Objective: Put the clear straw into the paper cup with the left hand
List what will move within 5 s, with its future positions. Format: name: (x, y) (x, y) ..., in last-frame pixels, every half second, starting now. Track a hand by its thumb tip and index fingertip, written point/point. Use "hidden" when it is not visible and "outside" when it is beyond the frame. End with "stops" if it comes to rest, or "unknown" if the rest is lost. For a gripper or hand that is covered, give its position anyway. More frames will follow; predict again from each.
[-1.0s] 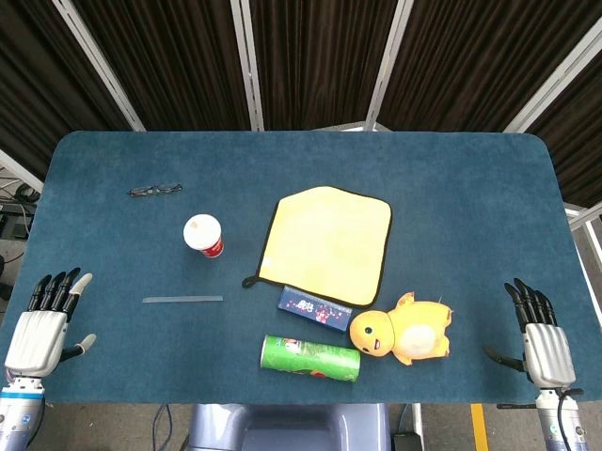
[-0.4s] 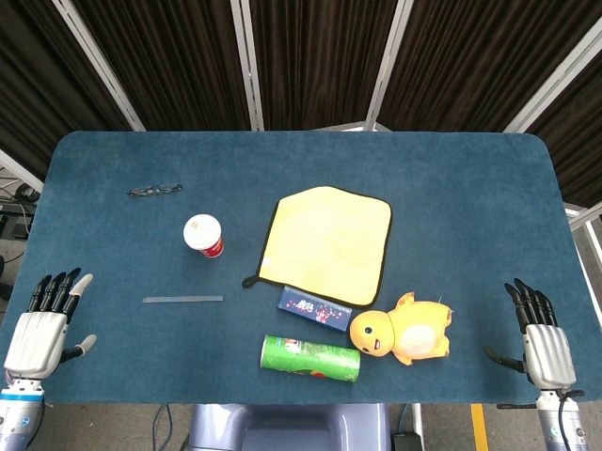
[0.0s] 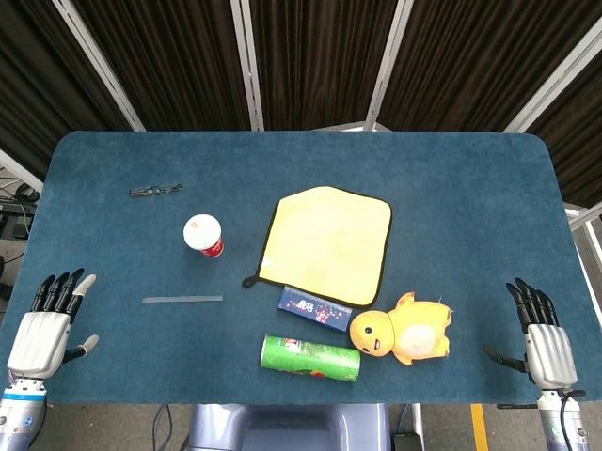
clear straw: (182, 300) (182, 300) (182, 300) (182, 300) (182, 300) (183, 302) (189, 291) (199, 253) (204, 220) (201, 205) (201, 206)
left robot hand: (97, 337)/(94, 275) (110, 332)/(114, 281) (137, 312)/(138, 296) (172, 304)/(174, 291) (191, 303)/(193, 292) (193, 306)/(195, 298) (198, 298)/(199, 290) (210, 259)/(208, 250) (212, 222)/(209, 214) (206, 206)/(204, 200) (206, 207)/(204, 201)

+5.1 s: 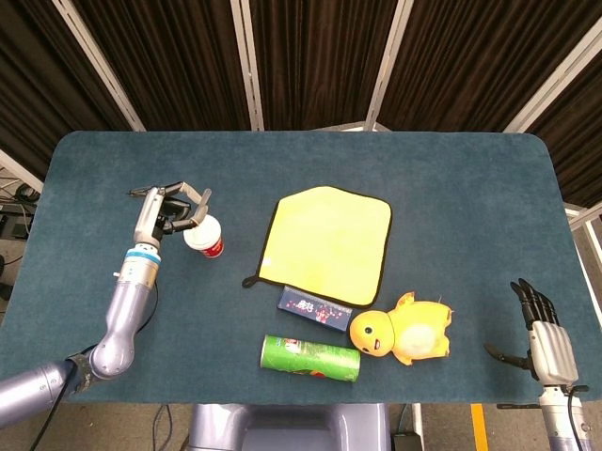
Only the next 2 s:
clear straw: (201, 207) (200, 210) (201, 215) (195, 226) (196, 228)
left robot hand: (206, 208)/(204, 202) (205, 210)/(203, 204) (205, 215)/(203, 208) (200, 222)/(191, 201) (160, 265)/(153, 222)

